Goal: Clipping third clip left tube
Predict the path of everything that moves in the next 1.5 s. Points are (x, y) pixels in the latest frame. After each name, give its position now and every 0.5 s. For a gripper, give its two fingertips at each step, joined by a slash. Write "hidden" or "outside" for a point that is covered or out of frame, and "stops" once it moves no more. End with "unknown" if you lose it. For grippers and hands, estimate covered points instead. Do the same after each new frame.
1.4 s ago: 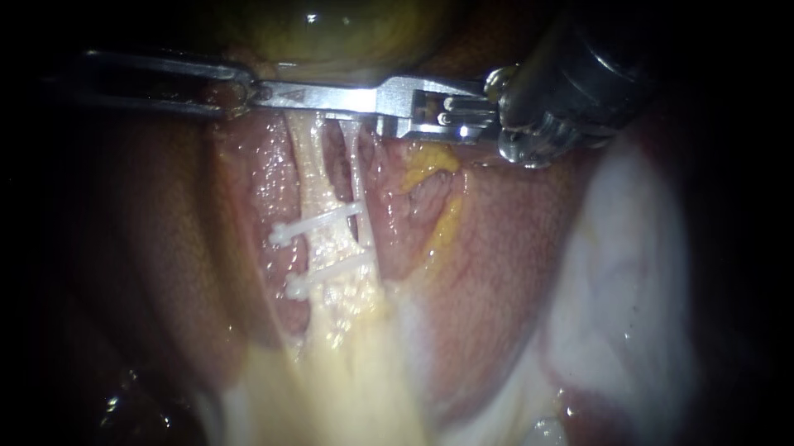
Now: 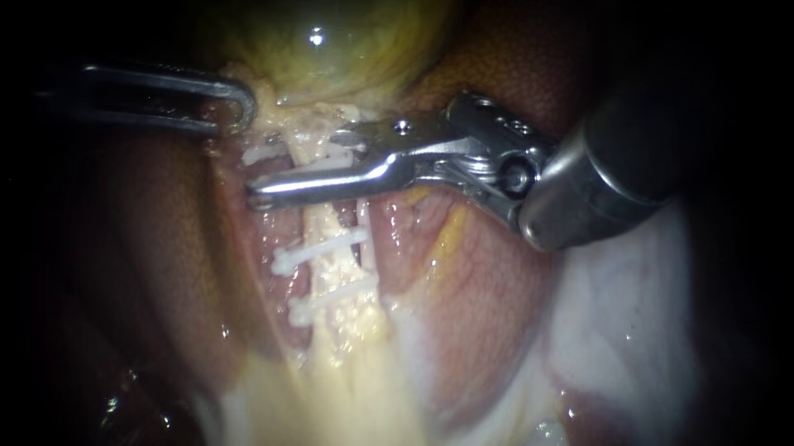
white surgical clip: (299, 159) (291, 189) (286, 178) (275, 162)
right gripper: (249, 193)/(246, 144) (246, 234)/(232, 166) (238, 217)/(225, 160) (215, 186)/(213, 156)

